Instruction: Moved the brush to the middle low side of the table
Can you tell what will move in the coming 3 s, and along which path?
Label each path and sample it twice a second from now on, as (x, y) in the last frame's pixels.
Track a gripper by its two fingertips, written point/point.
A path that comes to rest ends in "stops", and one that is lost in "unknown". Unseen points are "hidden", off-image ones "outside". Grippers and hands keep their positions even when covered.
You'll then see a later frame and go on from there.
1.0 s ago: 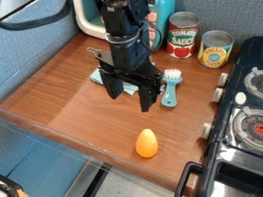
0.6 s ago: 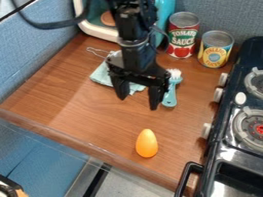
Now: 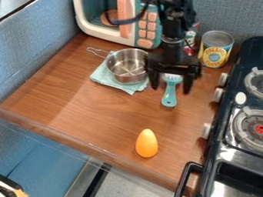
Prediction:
teal brush with white bristles: (171, 88) (173, 87) (181, 82) (175, 76) (130, 74) (110, 92) (98, 103)
black robot gripper: (155, 89)/(186, 93) (164, 94)/(188, 98) (174, 90)/(187, 92) (167, 81)/(181, 85) (122, 77)/(137, 81) (102, 96)/(116, 100) (90, 108)/(103, 111)

